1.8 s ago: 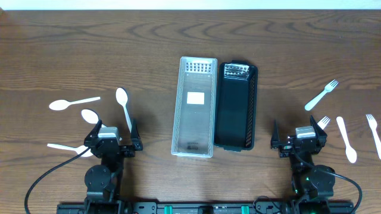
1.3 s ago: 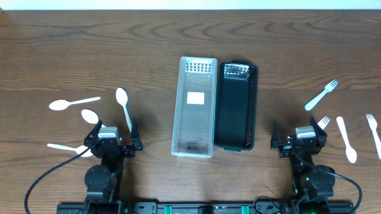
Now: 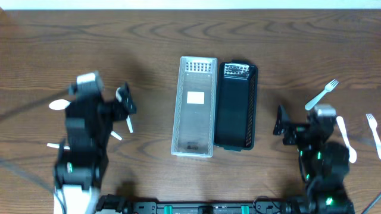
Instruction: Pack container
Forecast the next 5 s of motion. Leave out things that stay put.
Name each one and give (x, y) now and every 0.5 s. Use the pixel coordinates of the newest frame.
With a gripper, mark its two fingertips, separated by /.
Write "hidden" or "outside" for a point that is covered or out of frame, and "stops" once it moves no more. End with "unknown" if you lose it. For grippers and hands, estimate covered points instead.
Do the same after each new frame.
white plastic fork: hidden hidden (314, 134) (314, 134) (314, 134) (314, 134) (314, 134) (314, 134) (312, 134) (309, 132) (296, 121)
robot's left gripper: (93, 90)/(126, 83) (104, 88)/(136, 82) (127, 89)/(129, 88) (128, 91)/(130, 91) (128, 91)/(130, 91) (127, 92)/(131, 91) (122, 94)/(135, 91) stops
robot's right gripper: (280, 105)/(313, 106) (271, 87)/(291, 86) (267, 93)/(267, 93) (260, 93)/(260, 93) (246, 95)/(246, 95) (251, 95)/(252, 95) (312, 69)/(330, 81) (311, 112)/(326, 131) (303, 120)/(319, 137) (310, 125)/(313, 128) (311, 127)/(312, 128)

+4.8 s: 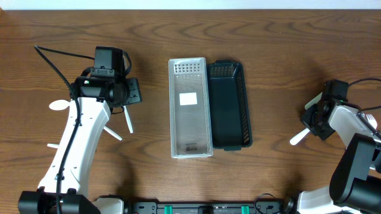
white plastic fork: (307, 131) (279, 106) (254, 90) (239, 103) (230, 111) stops
mint green plastic fork: (322, 95) (322, 95) (322, 95) (322, 95) (322, 95) (322, 95) (322, 95) (322, 95) (321, 93) (300, 93) (253, 101)
robot's right gripper: (311, 126)/(313, 128) (302, 102)/(304, 103) (244, 88)/(246, 88) (226, 92)/(242, 91) (325, 55)/(341, 68) (324, 80)/(338, 94) (317, 86)/(332, 100) (321, 91)/(327, 96) (323, 94)/(324, 95) (298, 61)/(300, 62) (240, 91)/(241, 91)

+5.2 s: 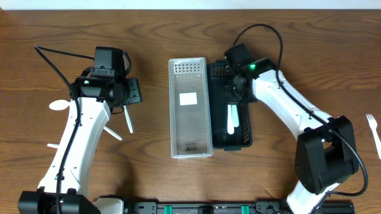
black plastic bin: (229, 105) (233, 105) (238, 105) (240, 105) (240, 105) (237, 104) (235, 104) (234, 104) (233, 104) (231, 105) (230, 105)
white plastic fork: (230, 111) (234, 111) (239, 111) (242, 111) (241, 111) (239, 111) (237, 110) (235, 110) (234, 110) (232, 110) (230, 111)
mint green plastic fork: (234, 105) (221, 112) (226, 111) (228, 111) (228, 111) (225, 111) (223, 111) (221, 111) (220, 112) (218, 112) (217, 112)
robot's right gripper: (232, 99)/(234, 99) (240, 93)/(253, 93) (335, 92)/(348, 104) (339, 106)/(347, 113) (295, 99)/(295, 99) (263, 97)/(263, 97) (252, 96)/(252, 96) (248, 96)/(248, 96) (248, 105)/(248, 105) (247, 111)/(247, 111) (248, 107)/(248, 107)

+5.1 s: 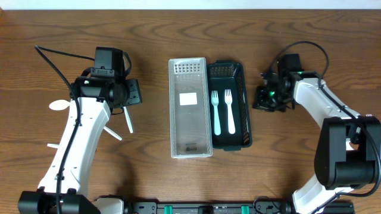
white plastic spoon: (346, 140) (346, 140) (346, 140) (346, 140) (346, 140) (346, 140) (346, 140) (345, 141) (344, 141) (339, 141) (339, 141)
robot's right gripper: (255, 106)/(255, 106) (321, 68)/(342, 87) (368, 127)/(373, 153) (376, 128)/(367, 147) (353, 142)/(343, 159) (352, 144)/(343, 158) (353, 149)/(345, 160) (354, 152)/(347, 161) (357, 153)/(350, 163) (359, 153)/(351, 162) (360, 149)/(352, 160)

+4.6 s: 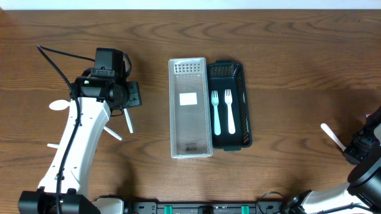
white plastic spoon: (338, 141) (339, 141) (339, 141) (339, 141) (337, 142) (335, 143) (324, 113) (287, 81) (250, 96) (225, 106) (222, 106)
robot's right gripper: (360, 152)/(351, 163) (360, 149)/(352, 160) (357, 145)/(349, 156) (352, 147)/(346, 156) (350, 148)/(346, 155) (349, 147)/(346, 154) (345, 119)/(348, 126) (273, 64)/(282, 65) (226, 84)/(233, 83) (218, 93)/(233, 90) (301, 59)/(335, 62)

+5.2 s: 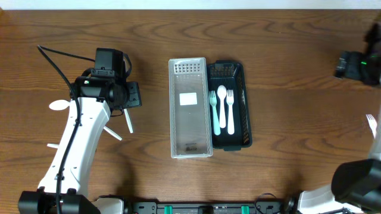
white plastic fork: (376, 136) (376, 136) (376, 136) (376, 136) (374, 136) (373, 135) (371, 135) (368, 132) (346, 114) (289, 73) (232, 99)
robot's right gripper: (343, 72)/(378, 81) outside (367, 109)/outside (361, 118)/outside (359, 121)/outside (366, 123)/(377, 125) (368, 123)/(375, 125) (367, 120)/(373, 122) (359, 108)/(364, 112) (281, 58)/(288, 58) (222, 87)/(228, 86)

